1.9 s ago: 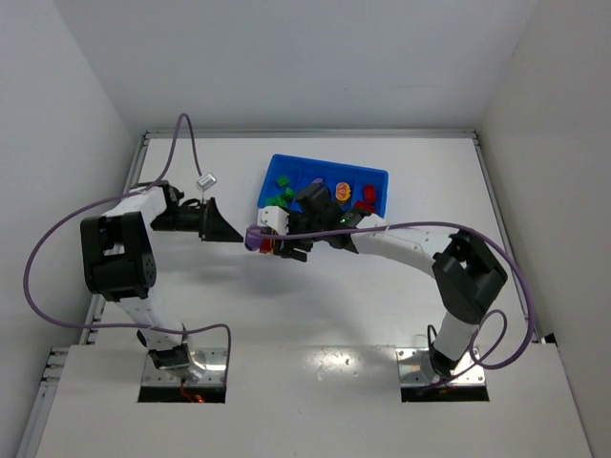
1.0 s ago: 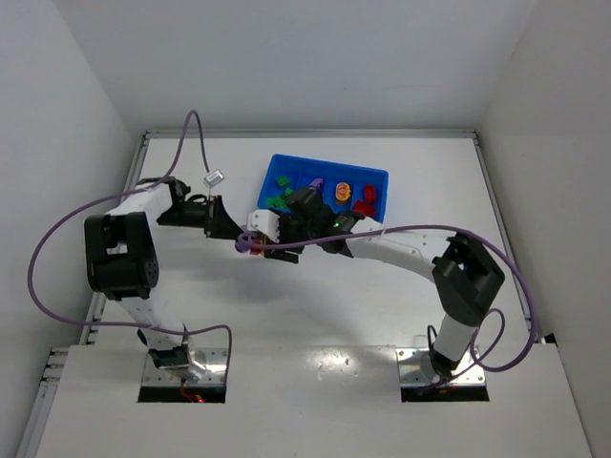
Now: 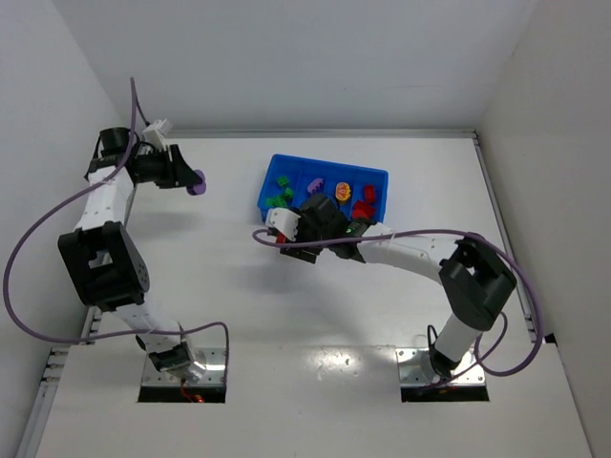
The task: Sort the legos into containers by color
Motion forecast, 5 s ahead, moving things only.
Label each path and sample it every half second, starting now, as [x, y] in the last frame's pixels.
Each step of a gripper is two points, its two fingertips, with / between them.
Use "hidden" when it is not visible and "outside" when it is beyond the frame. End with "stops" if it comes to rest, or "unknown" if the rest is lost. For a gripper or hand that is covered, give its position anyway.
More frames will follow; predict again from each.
round purple lego: [196, 182] [241, 178] [306, 174] [311, 190] [307, 210] [307, 212] hidden hidden hidden [307, 212] [307, 212]
red lego brick: [282, 237] [303, 219] hidden hidden [343, 236] [323, 227] [297, 228] [290, 225] [288, 223] [291, 196] [302, 196]
yellow lego with black stripes: hidden hidden hidden hidden hidden [330, 232] [304, 231] [297, 227] [296, 225] [299, 198] [310, 199]
robot's left gripper: [195, 180]/[202, 180] [233, 174]/[243, 175] [308, 168]/[316, 170] [307, 184]/[316, 185] [305, 186]/[319, 190] [278, 202]/[283, 203] [286, 209]/[290, 211] [291, 213]/[296, 216] [293, 216]/[295, 217] [280, 189]/[283, 190] [314, 192]/[317, 194]
robot's right gripper: [296, 251]/[301, 228] [321, 232]/[334, 213] [354, 257]/[368, 238] [359, 256]/[373, 238] [354, 253]/[368, 235] [333, 245]/[343, 225] [307, 243]/[314, 221] [303, 241]/[310, 218] [304, 236]/[311, 214] [334, 255]/[342, 233] [342, 279]/[349, 256]

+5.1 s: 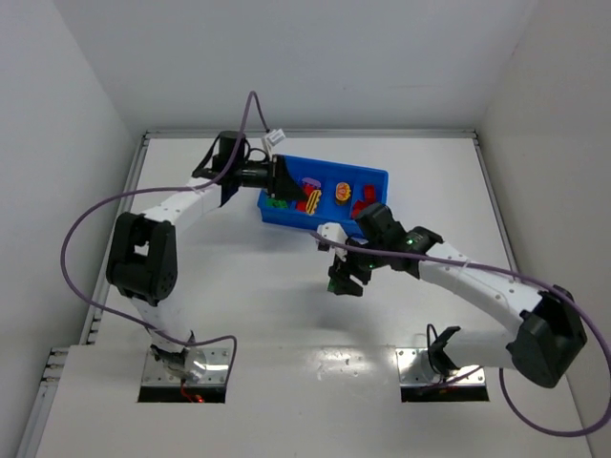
red lego brick: [305, 198] [265, 189] [242, 206] [220, 225] [212, 238] [223, 233] stops
yellow lego with black stripes: [313, 201] [275, 191] [250, 207] [227, 227] [217, 242] [223, 239] stops
green lego brick: [333, 283] [330, 288] [319, 278] [300, 258] [287, 250] [287, 243] [273, 228] [269, 227] [267, 227] [261, 224] [252, 215]
robot's left gripper: [304, 195]/[307, 196] [263, 185]/[268, 187] [244, 192]/[250, 193] [217, 225]/[225, 222] [204, 237]/[217, 232] [221, 213]/[238, 208] [247, 219]/[260, 220] [259, 224]/[268, 227] [264, 224]/[272, 226] [266, 224]/[270, 225] [251, 214]/[256, 214]
robot's right gripper: [335, 291]/[339, 269] [333, 295]/[336, 275] [327, 289]/[330, 269] [299, 263]/[302, 239] [289, 263]/[289, 238] [290, 253]/[292, 229] [274, 236]/[276, 212] [272, 236]/[274, 212] [270, 238]/[271, 214] [268, 238]/[270, 214] [276, 240]/[279, 216]

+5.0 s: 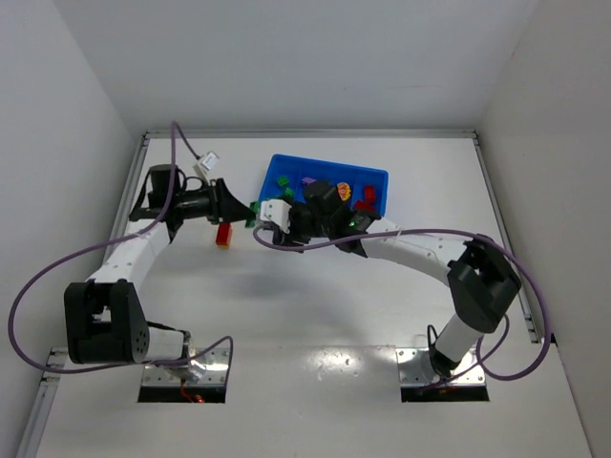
green lego brick: [252, 215] [261, 186] [272, 186] [282, 191] stops
robot's left gripper: [251, 214]/[256, 214] [251, 190]/[258, 190] [271, 183]/[280, 183] [273, 188]/[291, 190] [232, 147]/[260, 144] [204, 181]/[226, 171] [216, 203]/[245, 200] [217, 215]/[241, 215] [213, 224]/[236, 224] [215, 234]/[233, 234] [220, 238]/[233, 239]
robot's right gripper: [276, 240]/[279, 216] [298, 232]/[303, 208] [316, 214]/[329, 195] [308, 195]/[323, 178] [301, 194]/[313, 178] [301, 204]/[311, 188] [301, 204]/[316, 182] [305, 172]/[325, 149] [317, 169]/[338, 148] [319, 171]/[340, 150] [319, 175]/[340, 154]

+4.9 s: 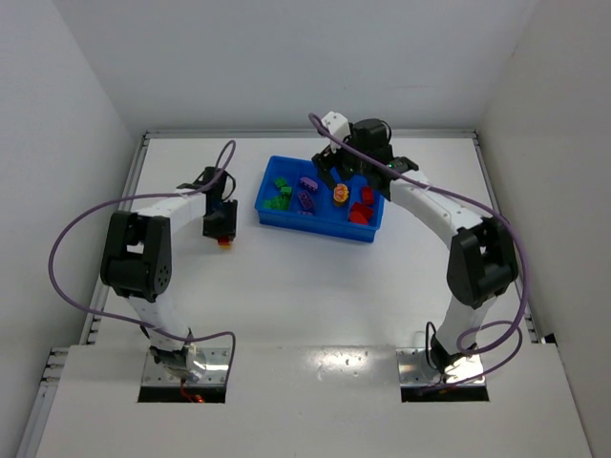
red lego brick: [224, 234] [224, 234] [228, 233] [241, 212] [245, 203] [249, 201] [252, 202] [236, 197] [226, 191] [240, 186] [244, 184]
yellow lego with black stripes: [225, 239] [225, 239] [232, 238] [248, 215] [254, 205] [257, 203] [260, 205] [274, 206] [310, 198] [355, 189] [352, 199]
robot's left gripper: [220, 238]/[232, 239] [220, 235]/[235, 235] [224, 234]/[234, 234] [237, 214]/[241, 211] [242, 205]/[244, 203] [247, 205]/[248, 202] [250, 205]/[251, 202] [248, 202]/[249, 200] [222, 195]/[225, 192] [241, 183]/[249, 183] [241, 185]/[249, 186]
robot's right gripper: [319, 175]/[340, 154] [320, 177]/[340, 156] [317, 179]/[337, 158] [306, 196]/[316, 191] [290, 197]/[297, 199] [270, 202]/[277, 203] [257, 204]/[262, 203] [258, 207]/[260, 207] [309, 195]/[313, 194] [359, 195]/[368, 192] [344, 195]/[352, 192]

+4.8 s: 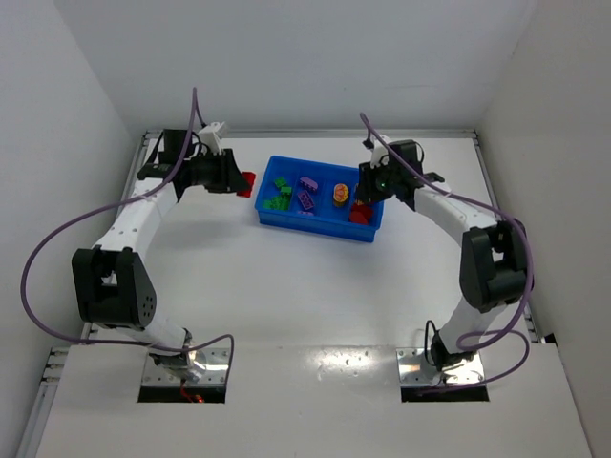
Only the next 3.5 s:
red lego brick: [245, 184] [242, 183] [275, 188] [324, 194] [365, 200] [367, 203] [368, 207] [369, 209]
yellow lego with black stripes: [360, 195] [339, 207] [335, 212] stops
robot's left gripper: [242, 185]/[250, 186] [237, 183]/[245, 184] [249, 185]/[257, 186] [326, 193]/[333, 196] [357, 202]/[363, 205] [358, 196]/[374, 203] [318, 161]/[339, 173] [189, 197]/[218, 195]
robot's right gripper: [356, 195]/[365, 192] [334, 204]/[343, 200] [325, 188]/[349, 181] [411, 164]/[447, 166] [436, 192]/[472, 199] [437, 194]/[473, 201] [412, 200]/[445, 201] [412, 204]/[441, 205]

